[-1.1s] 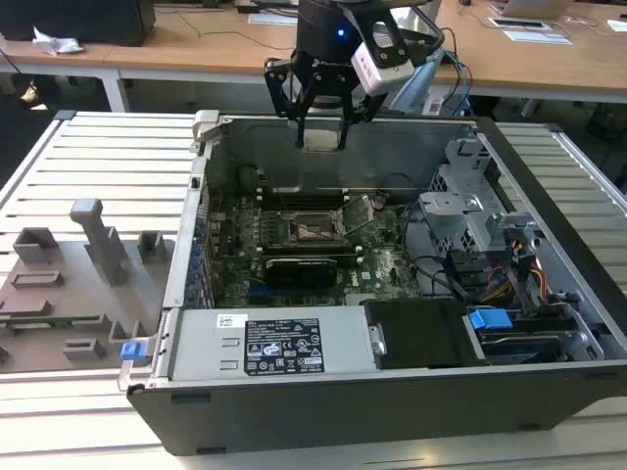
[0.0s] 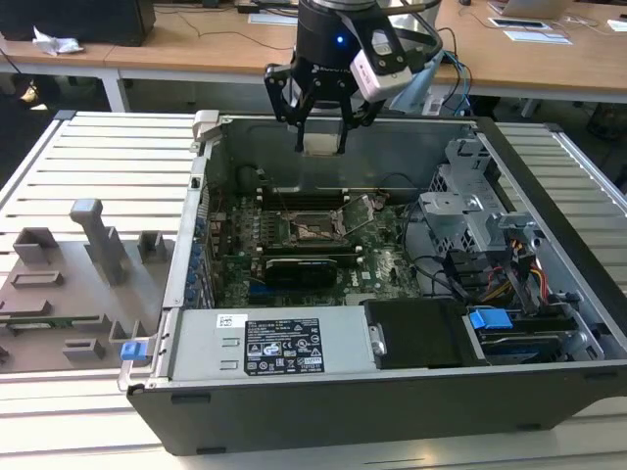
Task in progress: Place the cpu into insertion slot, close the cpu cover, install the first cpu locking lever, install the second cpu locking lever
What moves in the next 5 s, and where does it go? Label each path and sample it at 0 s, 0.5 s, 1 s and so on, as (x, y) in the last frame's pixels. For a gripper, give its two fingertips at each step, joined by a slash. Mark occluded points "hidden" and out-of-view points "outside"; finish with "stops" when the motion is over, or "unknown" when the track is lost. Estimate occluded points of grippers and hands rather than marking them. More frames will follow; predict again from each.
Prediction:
silver square CPU: (320, 145) (320, 147) (320, 149) (320, 152) (319, 154) (319, 156) (319, 158) (318, 161) (318, 164) (318, 167) (317, 170)
gripper: (337, 151)/(302, 150) (337, 153)/(302, 151) (336, 155)/(302, 154) (336, 158)/(302, 157) (335, 160)/(302, 159) (335, 162)/(302, 161) (335, 164)/(302, 163) (335, 166)/(301, 165) (334, 170)/(301, 169) (334, 174)/(301, 173) (334, 176)/(301, 174)

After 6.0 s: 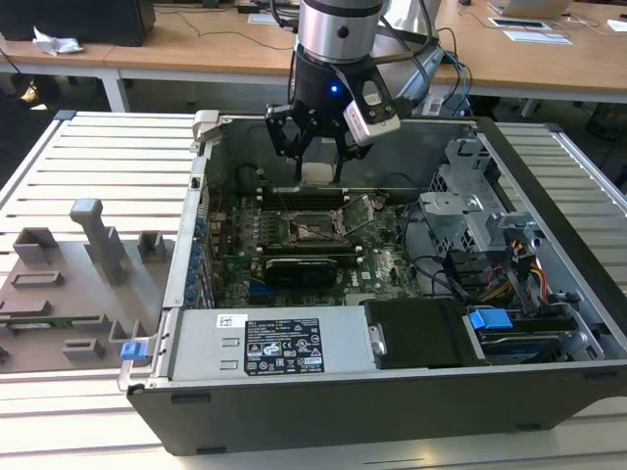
silver square CPU: (317, 174) (317, 176) (316, 178) (316, 180) (316, 182) (316, 185) (316, 187) (316, 189) (316, 191) stops
gripper: (333, 180)/(301, 179) (333, 182)/(300, 181) (332, 184)/(300, 183) (332, 186)/(300, 185) (332, 188)/(300, 186) (332, 190)/(300, 189) (331, 192)/(300, 191) (331, 194)/(300, 193) (331, 196)/(300, 196) (331, 199)/(300, 198) (335, 202)/(304, 201)

